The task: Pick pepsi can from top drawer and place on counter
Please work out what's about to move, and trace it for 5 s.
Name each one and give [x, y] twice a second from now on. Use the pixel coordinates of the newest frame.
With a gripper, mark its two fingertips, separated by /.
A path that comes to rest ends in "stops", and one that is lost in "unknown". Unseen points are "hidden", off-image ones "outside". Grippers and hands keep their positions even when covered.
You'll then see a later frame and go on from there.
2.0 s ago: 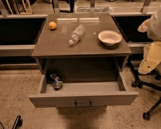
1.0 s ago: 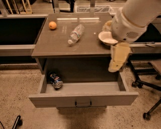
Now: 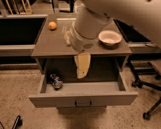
robot gripper: [65, 38]/[80, 77] [54, 45]/[76, 76] [50, 51]/[77, 76] [48, 55]/[76, 77] [46, 66]/[77, 80] [45, 68]/[77, 79] [45, 70]/[77, 79] [48, 78]/[78, 80] [50, 82]/[78, 79] [50, 83]/[78, 79] [49, 83]/[75, 79]

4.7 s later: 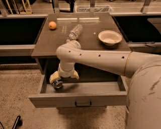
blue pepsi can: [55, 80] [55, 80] [55, 80] [56, 80] [57, 80] [66, 77] [76, 73] [79, 67] [81, 60] [83, 53] [85, 45]
robot gripper: [51, 83]/[78, 79] [49, 84]/[73, 78] [47, 85]/[69, 78] [49, 84]/[66, 78] [52, 84]/[64, 79] [60, 82]/[71, 77] [70, 79]/[82, 74] [73, 72]/[86, 67] [75, 65]/[89, 61] [77, 58]/[91, 54] [78, 50]/[93, 47]

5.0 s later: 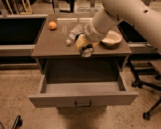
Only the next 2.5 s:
blue pepsi can: [85, 45] [83, 44] [81, 44] [79, 43] stops
robot gripper: [78, 50]/[93, 47] [76, 48]/[91, 46] [75, 46]/[88, 46] [72, 45]/[85, 46] [68, 41]/[90, 45] [65, 38]/[96, 44]

